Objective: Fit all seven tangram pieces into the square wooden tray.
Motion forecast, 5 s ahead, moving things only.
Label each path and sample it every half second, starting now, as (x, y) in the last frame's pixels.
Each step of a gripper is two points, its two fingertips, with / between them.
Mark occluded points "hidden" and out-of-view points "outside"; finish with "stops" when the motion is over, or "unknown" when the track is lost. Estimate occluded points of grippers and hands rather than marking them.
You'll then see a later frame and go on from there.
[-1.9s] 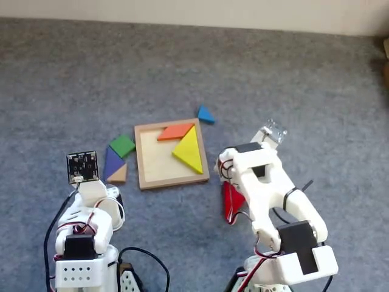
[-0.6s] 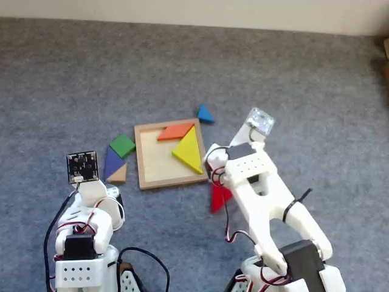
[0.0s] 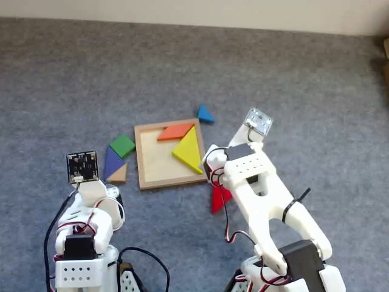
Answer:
red large triangle: (223, 190) (223, 191) (223, 191) (223, 191) (222, 192) (219, 196) (219, 202) (222, 210) (226, 215) stops
right gripper: (220, 175)/(237, 186) (218, 179)/(235, 189) (217, 182)/(234, 191) (220, 180)/(236, 191) (221, 180)/(237, 190) (215, 184)/(232, 192) (212, 191)/(231, 195) (211, 199)/(231, 200) (215, 206)/(234, 204) (221, 211)/(241, 207) (218, 209)/(237, 203)

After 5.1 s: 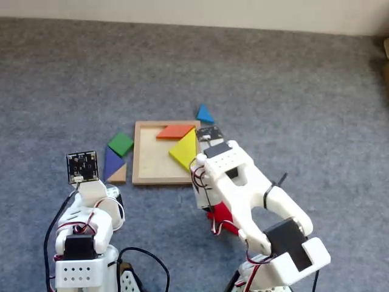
red large triangle: (227, 217) (226, 216) (232, 219) (235, 221) (232, 222) (234, 222) (216, 190) (209, 172) (207, 160) (210, 151) (211, 156)
right gripper: (218, 208)/(236, 203) (215, 209)/(234, 203) (216, 212)/(236, 205) (225, 217)/(242, 210) (224, 225)/(238, 216) (227, 224)/(238, 216) (218, 197)/(226, 192) (211, 179)/(218, 175) (205, 165)/(213, 162) (216, 155)/(223, 153) (227, 160)/(235, 159)

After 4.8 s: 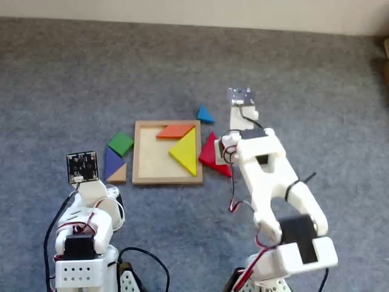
red large triangle: (214, 156) (207, 156) (206, 158) (205, 160) (203, 161) (195, 160) (188, 159) (181, 161) (174, 164) (168, 163) (165, 163)
right gripper: (230, 158)/(238, 158) (222, 163)/(230, 161) (216, 161)/(224, 159) (209, 160)/(217, 157) (202, 158)/(210, 156) (195, 159)/(203, 156) (187, 159)/(195, 156) (194, 160)/(202, 157) (199, 164)/(206, 161) (187, 174)/(194, 170) (190, 172)/(196, 169)

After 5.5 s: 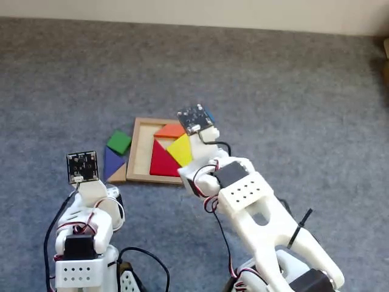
red large triangle: (165, 163) (165, 163) (165, 163) (165, 163) (165, 163) (165, 163) (165, 163) (165, 163) (175, 172) (186, 183) (198, 194)
square wooden tray: (164, 151) (164, 151) (164, 151) (164, 151) (164, 151) (164, 151) (164, 151) (164, 151) (174, 160) (187, 170) (200, 180)
yellow large triangle: (183, 151) (183, 151) (183, 151) (183, 151) (183, 151) (183, 151) (183, 151) (183, 151) (193, 160) (206, 172) (219, 184)
orange parallelogram: (173, 131) (173, 131) (173, 131) (173, 131) (172, 131) (171, 131) (171, 131) (171, 131) (182, 139) (196, 150) (209, 160)
right gripper: (203, 164)/(210, 161) (205, 160)/(212, 158) (193, 155)/(199, 153) (186, 156)/(192, 154) (188, 156)/(194, 154) (192, 157)/(199, 154) (193, 148)/(199, 145) (183, 155)/(189, 152) (188, 162)/(195, 159) (197, 169)/(204, 166) (206, 176)/(213, 173)

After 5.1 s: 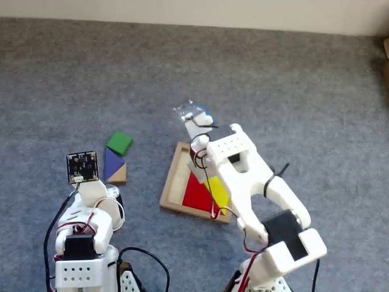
red large triangle: (200, 196) (200, 196) (200, 196) (202, 199) (203, 206) (207, 211) (211, 214) stops
square wooden tray: (202, 182) (202, 182) (202, 182) (202, 185) (201, 192) (203, 197) (204, 201) stops
yellow large triangle: (221, 187) (221, 187) (221, 187) (220, 188) (218, 191) (220, 195) (222, 197) stops
orange parallelogram: (212, 162) (212, 162) (212, 162) (211, 165) (207, 172) (207, 176) (205, 179) (204, 180) stops
right gripper: (208, 177)/(215, 174) (199, 168)/(205, 166) (190, 173)/(196, 172) (191, 179)/(198, 177) (191, 182)/(198, 180) (195, 182)/(201, 179) (201, 197)/(207, 193) (209, 207)/(215, 202) (207, 217)/(211, 211) (206, 208)/(211, 203) (206, 200)/(211, 196)

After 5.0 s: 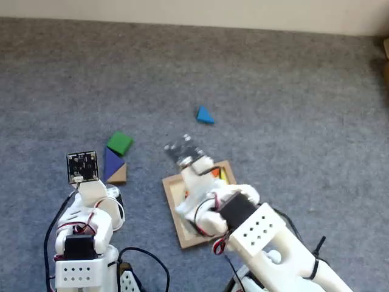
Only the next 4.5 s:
red large triangle: (213, 217) (207, 218) (207, 218) (207, 218) (207, 219) (207, 224) (219, 228) (230, 230) hidden hidden
square wooden tray: (206, 203) (206, 203) (206, 203) (206, 203) (206, 203) (207, 207) (208, 209) (209, 210) (216, 211) (225, 212)
yellow large triangle: (223, 197) (223, 197) (223, 197) (223, 197) (223, 197) (224, 200) (225, 201) (226, 201) (231, 199) (237, 196)
orange parallelogram: (203, 182) (202, 181) (202, 181) (203, 181) (204, 181) (203, 185) (203, 187) (203, 187) (206, 190) (209, 193)
right gripper: (206, 200)/(211, 196) (210, 198)/(216, 195) (197, 208)/(203, 205) (183, 208)/(189, 204) (182, 207)/(188, 203) (184, 206)/(190, 202) (203, 213)/(209, 208) (230, 221)/(234, 215) (246, 222)/(250, 217) (256, 224)/(260, 218)

